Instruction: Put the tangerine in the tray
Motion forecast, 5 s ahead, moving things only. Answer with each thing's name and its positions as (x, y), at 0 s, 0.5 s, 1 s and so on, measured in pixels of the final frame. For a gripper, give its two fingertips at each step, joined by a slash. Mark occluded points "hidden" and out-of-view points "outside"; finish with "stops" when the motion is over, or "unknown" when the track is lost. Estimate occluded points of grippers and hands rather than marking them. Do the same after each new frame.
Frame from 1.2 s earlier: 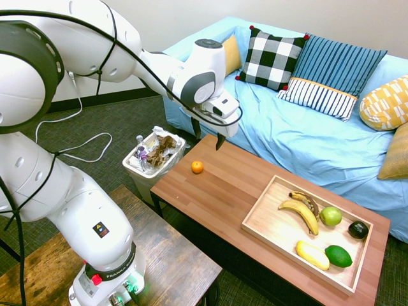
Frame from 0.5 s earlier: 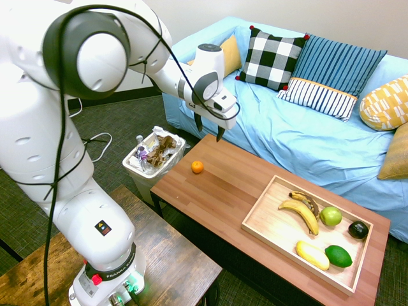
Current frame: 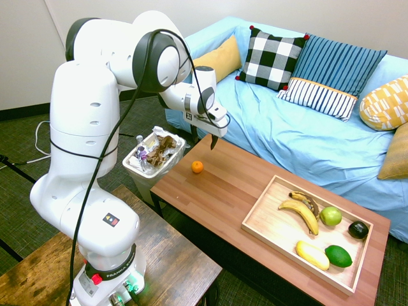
orange tangerine: (198, 167) (198, 167) (198, 167) (198, 167) (199, 165) (205, 158) (222, 162) (255, 180) (276, 199) (276, 212) (275, 214)
gripper: (212, 148)/(198, 140) (207, 158)/(193, 152) (205, 163)/(191, 157) (205, 165)/(191, 159) (205, 166)/(191, 160) (202, 166)/(194, 162) (226, 152)/(219, 148) (271, 178)/(264, 172) (281, 204)/(277, 197) (280, 217)/(276, 209) (280, 215)/(276, 208)

